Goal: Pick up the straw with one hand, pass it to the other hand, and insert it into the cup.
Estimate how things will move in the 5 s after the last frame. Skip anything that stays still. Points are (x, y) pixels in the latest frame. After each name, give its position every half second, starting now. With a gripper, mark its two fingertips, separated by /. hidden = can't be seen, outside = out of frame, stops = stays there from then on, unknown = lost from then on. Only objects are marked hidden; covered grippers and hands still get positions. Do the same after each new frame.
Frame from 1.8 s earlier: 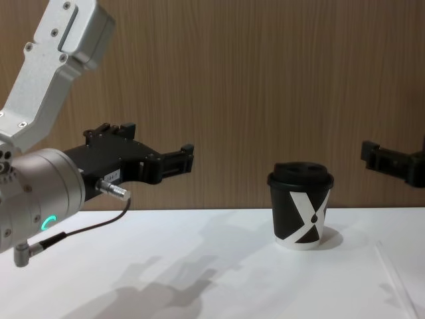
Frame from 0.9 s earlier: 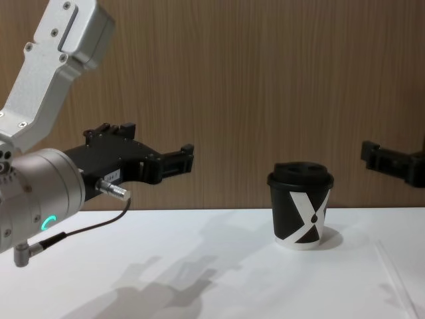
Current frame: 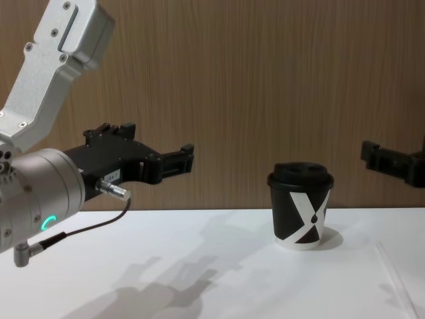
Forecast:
right gripper: (367, 150)/(424, 141) (367, 150)/(424, 141) (367, 150)/(424, 141) (368, 151)/(424, 142) (369, 157)/(424, 146) (370, 170)/(424, 155) (372, 184)/(424, 167) (378, 196)/(424, 180) (382, 208)/(424, 192) (380, 226)/(424, 209) (372, 251)/(424, 230)

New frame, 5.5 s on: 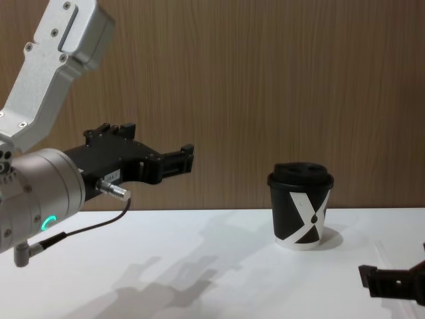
white straw: (399, 283) (399, 283) (399, 283) (399, 283) (399, 283) (399, 283) (396, 283) (380, 282) (374, 281) (392, 260) (415, 212)
right gripper: (365, 276)/(424, 252) (374, 297)/(424, 275) (378, 307)/(424, 285) (381, 313)/(424, 292) (383, 318)/(424, 297) (385, 316)/(424, 298) (396, 314)/(424, 307) (407, 314)/(419, 309) (413, 313)/(418, 310) (420, 291)/(422, 288) (424, 246)/(424, 243)

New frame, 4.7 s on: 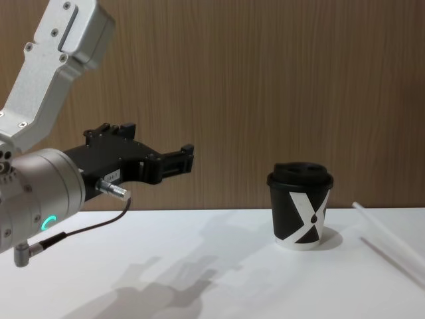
white straw: (404, 245) (418, 188) (412, 126) (384, 77) (348, 49) (319, 35) (308, 29) (305, 28) stops
left gripper: (130, 130)/(189, 151) (130, 130)/(189, 151) (130, 130)/(189, 151) (130, 130)/(189, 151) (130, 130)/(189, 151) (130, 130)/(189, 151) (130, 130)/(189, 151) (144, 124)/(202, 144) (161, 117)/(218, 135) (186, 100)/(241, 113) (214, 68)/(266, 66)
right gripper: (424, 277)/(424, 274) (424, 223)/(424, 220) (424, 162)/(424, 159) (422, 113)/(422, 110) (405, 88)/(408, 84) (382, 73)/(385, 69) (367, 66)/(371, 62) (363, 64)/(367, 60) (361, 62)/(364, 58) stops

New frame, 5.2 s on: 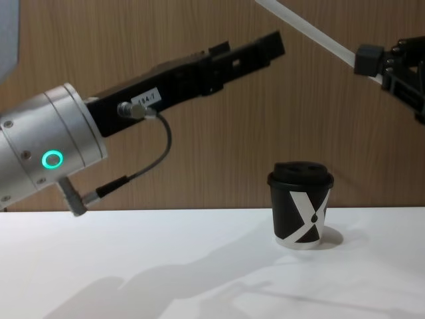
white straw: (303, 27) (303, 27) (303, 27) (303, 27) (303, 27) (303, 30) (300, 38) (292, 46) (286, 53) (284, 58) (277, 66)
left gripper: (224, 53)/(276, 44) (211, 32)/(274, 13) (207, 19)/(275, 0) (210, 12)/(276, 0) (217, 5)/(273, 0) (234, 0)/(262, 0) (245, 0)/(251, 0) (245, 1)/(249, 1) (244, 2)/(247, 2) (247, 6)/(250, 6) (253, 16)/(255, 16)
right gripper: (359, 61)/(363, 57) (359, 61)/(363, 57) (359, 61)/(363, 57) (359, 61)/(363, 57) (359, 61)/(363, 57) (359, 61)/(363, 57) (358, 62)/(362, 56) (353, 66)/(361, 52) (348, 71)/(361, 47) (340, 82)/(366, 38) (339, 89)/(371, 34)

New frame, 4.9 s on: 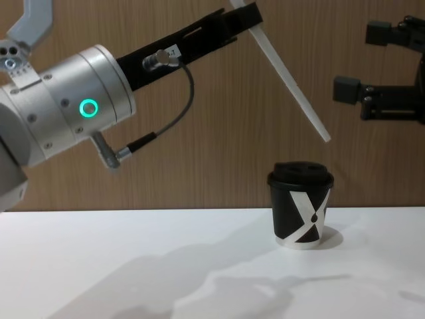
white straw: (279, 65) (268, 68) (266, 69) (275, 70) (284, 72) (292, 75) (295, 77) (297, 78) (299, 82) (299, 87) (299, 91)
left gripper: (252, 14)/(255, 15) (251, 22)/(254, 23) (255, 27)/(258, 28) (267, 30)/(270, 31) (278, 35)/(281, 36) (288, 41)/(290, 42) (292, 47)/(295, 48) (296, 52)/(299, 53) (299, 56)/(301, 57) (297, 60)/(300, 62) (299, 64)/(303, 65)

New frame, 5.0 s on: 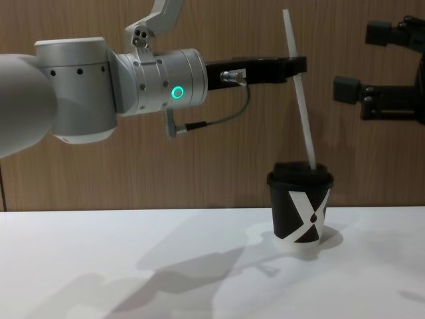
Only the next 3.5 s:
white straw: (299, 91) (314, 135) (322, 162) stops
left gripper: (299, 64)/(303, 65) (291, 64)/(315, 65) (278, 66)/(318, 68) (257, 74)/(304, 78) (241, 79)/(290, 86) (237, 76)/(287, 85) (238, 58)/(291, 66) (238, 50)/(292, 58)
right gripper: (339, 89)/(371, 34) (339, 89)/(371, 34) (337, 79)/(370, 26) (330, 38)/(365, 9) (323, 0)/(359, 0) outside outside outside

